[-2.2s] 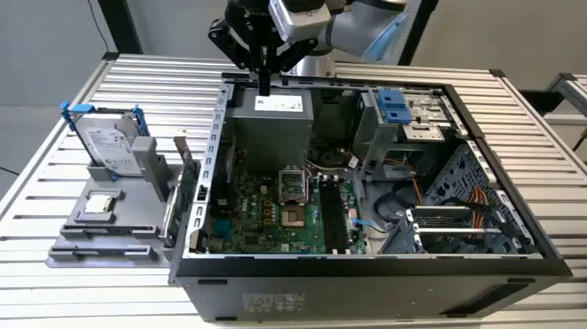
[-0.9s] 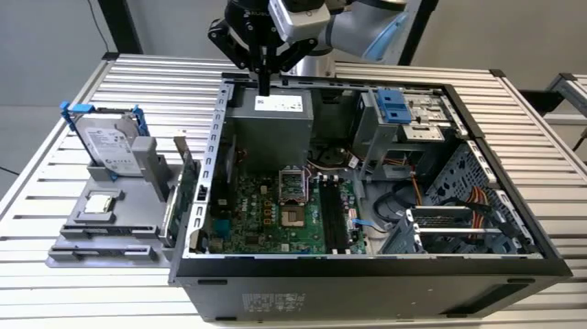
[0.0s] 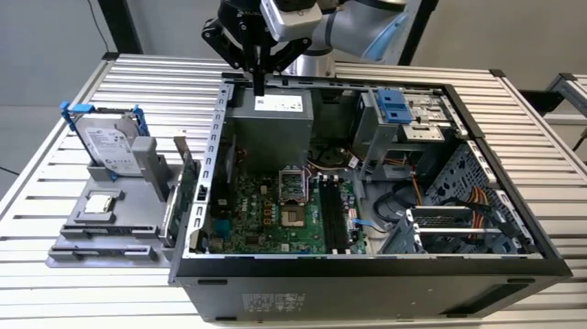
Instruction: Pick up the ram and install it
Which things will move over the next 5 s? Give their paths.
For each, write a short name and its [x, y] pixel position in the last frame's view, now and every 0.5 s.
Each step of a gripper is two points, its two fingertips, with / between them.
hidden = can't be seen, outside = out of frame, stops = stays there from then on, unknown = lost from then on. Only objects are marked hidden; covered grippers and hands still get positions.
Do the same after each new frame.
gripper: [261, 92]/[261, 92] [260, 92]/[260, 92] [260, 92]/[260, 92] [258, 92]/[258, 92] [255, 91]/[255, 91] [253, 91]/[253, 91] [251, 91]/[251, 91] [248, 91]/[248, 91] [246, 91]/[246, 91] [242, 91]/[242, 91] [238, 91]/[238, 91]

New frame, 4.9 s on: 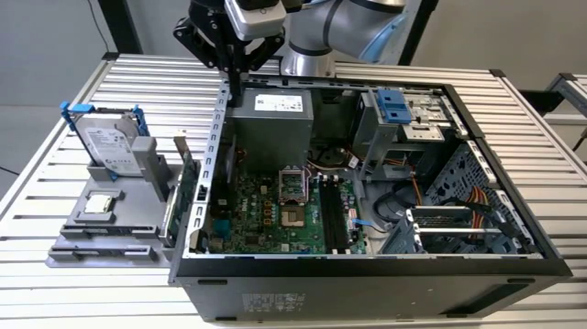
gripper: [238, 91]/[238, 91] [236, 91]/[236, 91] [233, 91]/[233, 91] [230, 91]/[230, 91] [227, 90]/[227, 90] [223, 90]/[223, 90] [220, 90]/[220, 90] [218, 90]/[218, 90] [216, 90]/[216, 90] [213, 90]/[213, 90] [210, 90]/[210, 90]

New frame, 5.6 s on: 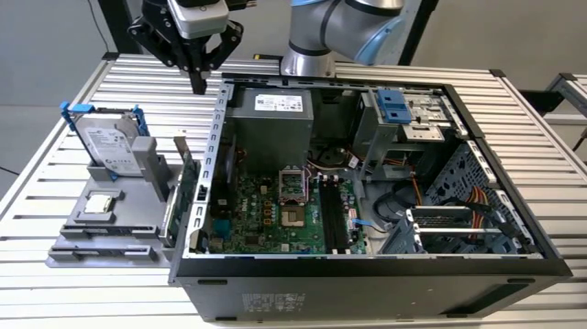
gripper: [201, 90]/[201, 90] [196, 89]/[196, 89] [191, 89]/[191, 89] [187, 89]/[187, 89] [183, 89]/[183, 89] [180, 89]/[180, 89] [176, 89]/[176, 89] [173, 89]/[173, 89] [169, 89]/[169, 89] [166, 88]/[166, 88] [162, 88]/[162, 88]

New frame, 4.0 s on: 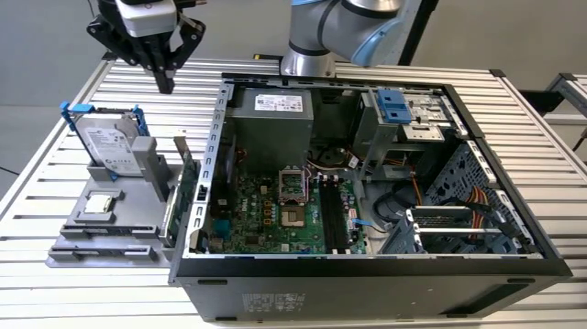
gripper: [169, 89]/[169, 89] [166, 88]/[166, 88] [162, 88]/[162, 88] [158, 88]/[158, 88] [154, 88]/[154, 88] [150, 88]/[150, 88] [146, 88]/[146, 88] [141, 88]/[141, 88] [135, 87]/[135, 87] [128, 87]/[128, 87] [122, 87]/[122, 87]

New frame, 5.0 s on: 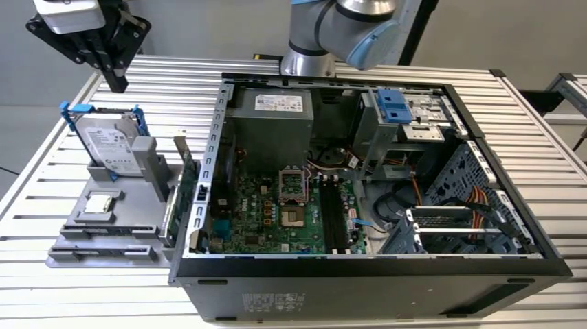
gripper: [122, 87]/[122, 87] [116, 87]/[116, 87] [111, 87]/[111, 87] [105, 86]/[105, 86] [100, 86]/[100, 86] [96, 86]/[96, 86] [90, 86]/[90, 86] [89, 86]/[89, 86] [88, 87]/[88, 87] [86, 90]/[86, 90] [85, 92]/[85, 92]

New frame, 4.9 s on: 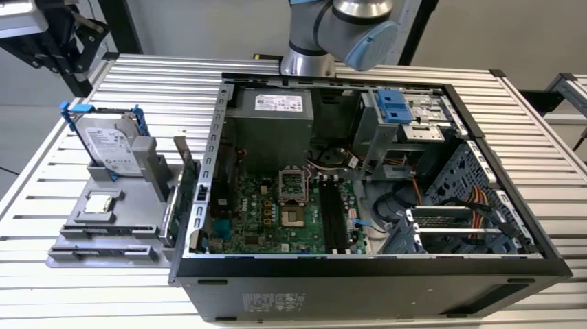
gripper: [85, 91]/[85, 91] [84, 93]/[84, 93] [82, 96]/[82, 96] [80, 99]/[80, 99] [79, 101]/[79, 101] [77, 103]/[77, 103] [76, 105]/[76, 105] [75, 107]/[75, 107] [73, 111]/[73, 111] [70, 114]/[70, 114] [68, 118]/[68, 118]

